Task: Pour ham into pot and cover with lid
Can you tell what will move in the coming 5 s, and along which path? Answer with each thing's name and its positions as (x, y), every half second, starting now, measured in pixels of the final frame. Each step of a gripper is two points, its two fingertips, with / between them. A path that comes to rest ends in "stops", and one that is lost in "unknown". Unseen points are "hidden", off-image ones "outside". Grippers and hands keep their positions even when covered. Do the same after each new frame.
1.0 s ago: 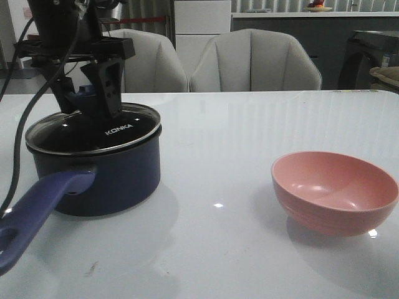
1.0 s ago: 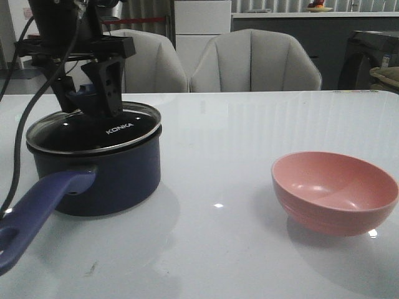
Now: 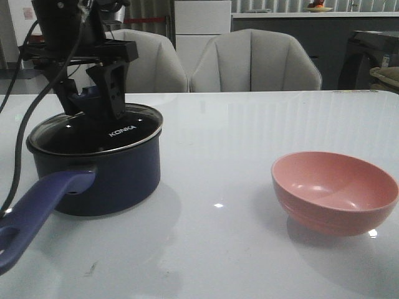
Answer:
black robot gripper: (73, 113)/(117, 118) (73, 107)/(121, 111) (68, 82)/(114, 86) (47, 52)/(95, 56) (15, 40)/(44, 43) outside outside outside outside outside outside

